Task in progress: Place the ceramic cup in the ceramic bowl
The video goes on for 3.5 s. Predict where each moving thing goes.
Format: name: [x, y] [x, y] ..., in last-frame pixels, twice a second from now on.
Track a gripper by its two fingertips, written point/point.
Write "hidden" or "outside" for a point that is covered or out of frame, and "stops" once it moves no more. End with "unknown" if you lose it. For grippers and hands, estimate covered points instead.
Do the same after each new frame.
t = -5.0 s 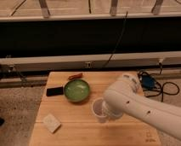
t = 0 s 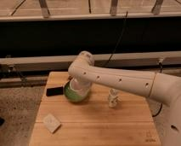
white ceramic cup: [79, 87] [79, 87] [79, 87] [78, 86] [74, 86] [73, 87] [74, 88] [74, 89]
robot's right gripper: [84, 90]/[83, 89] [84, 90]/[83, 89] [84, 90]/[83, 89] [82, 89]/[81, 88] [79, 88]/[77, 87] [83, 91]/[71, 87] [85, 92]/[68, 87] [85, 90]/[68, 84]

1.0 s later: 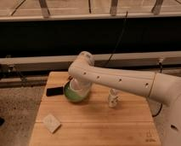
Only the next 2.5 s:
white ceramic cup: [79, 87] [78, 86] [74, 86] [73, 87] [74, 88] [74, 89]
robot's right gripper: [84, 90]/[83, 89] [82, 89]/[81, 88] [79, 88]/[77, 87] [83, 91]/[71, 87] [85, 92]/[68, 87] [85, 90]/[68, 84]

